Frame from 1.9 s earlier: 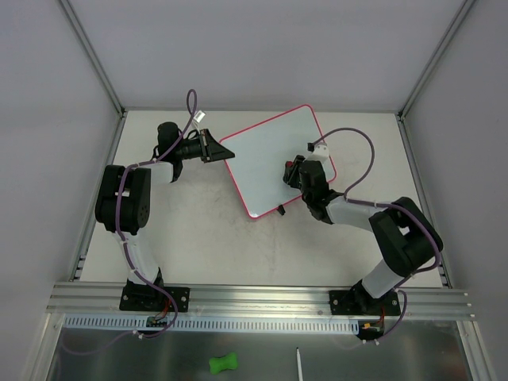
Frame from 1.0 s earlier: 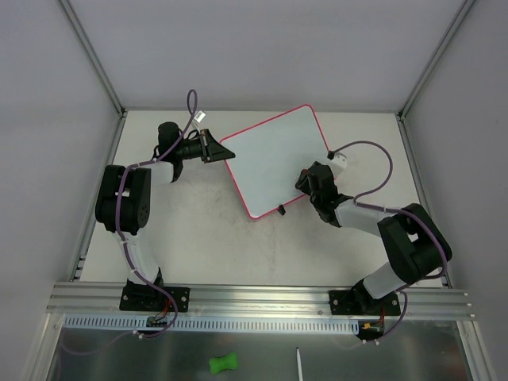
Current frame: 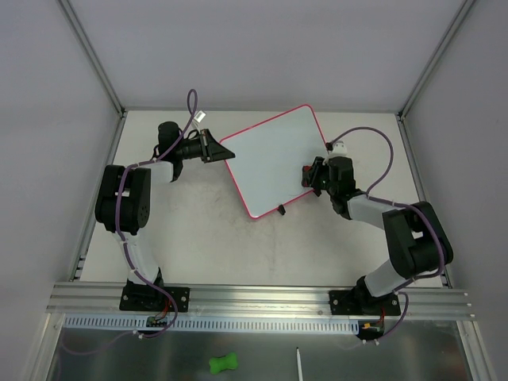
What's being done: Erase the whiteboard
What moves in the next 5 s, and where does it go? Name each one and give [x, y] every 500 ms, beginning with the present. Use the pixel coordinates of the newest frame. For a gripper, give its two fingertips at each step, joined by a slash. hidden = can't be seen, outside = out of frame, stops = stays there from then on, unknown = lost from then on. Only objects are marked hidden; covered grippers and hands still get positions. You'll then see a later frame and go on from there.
red bone-shaped eraser: [306, 175] [306, 176] [306, 178] [305, 181] [296, 184] [283, 187] [279, 190] [298, 189] [305, 187] [299, 191] [281, 195]
robot's right gripper: [305, 173]/[310, 173] [304, 173]/[309, 173] [304, 175]/[309, 176] [303, 178]/[308, 178] [294, 183]/[299, 183] [281, 186]/[286, 185] [278, 187]/[283, 186] [298, 185]/[303, 185] [305, 182]/[309, 183] [300, 186]/[306, 186] [277, 192]/[283, 190]

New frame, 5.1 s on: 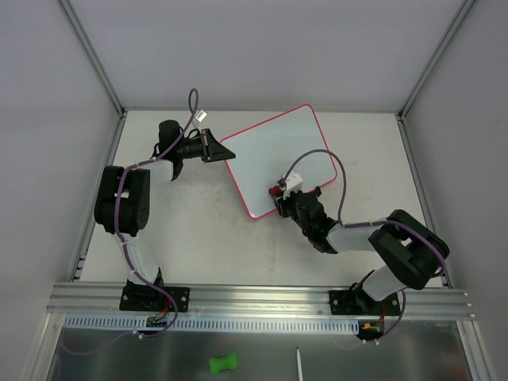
red bone-shaped eraser: [277, 196] [253, 210] hidden hidden hidden hidden [299, 235] stops
robot's left gripper: [235, 155]/[235, 155] [235, 155]/[235, 155] [235, 155]/[235, 155] [235, 155]/[235, 155] [235, 155]/[235, 155] [235, 155]/[235, 155] [234, 160]/[236, 158] [232, 160]/[236, 159] [227, 162]/[236, 160] [218, 166]/[230, 165] [200, 185]/[217, 183]
robot's right gripper: [274, 195]/[279, 192] [251, 209]/[256, 204] [253, 209]/[257, 205] [256, 214]/[261, 210] [273, 220]/[278, 216] [297, 219]/[303, 217] [292, 234]/[306, 229] [285, 231]/[307, 223] [288, 229]/[310, 221] [290, 230]/[312, 221] [297, 225]/[322, 219]

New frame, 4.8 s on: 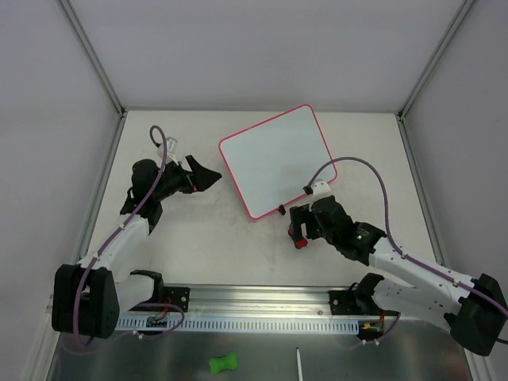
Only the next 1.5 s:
robot's left gripper: [204, 175]/[220, 174] [194, 197]/[213, 197] [196, 213]/[215, 215] [196, 216]/[215, 222]
robot's right gripper: [291, 226]/[315, 218] [308, 221]/[335, 218] [313, 227]/[340, 222] [311, 230]/[337, 224]

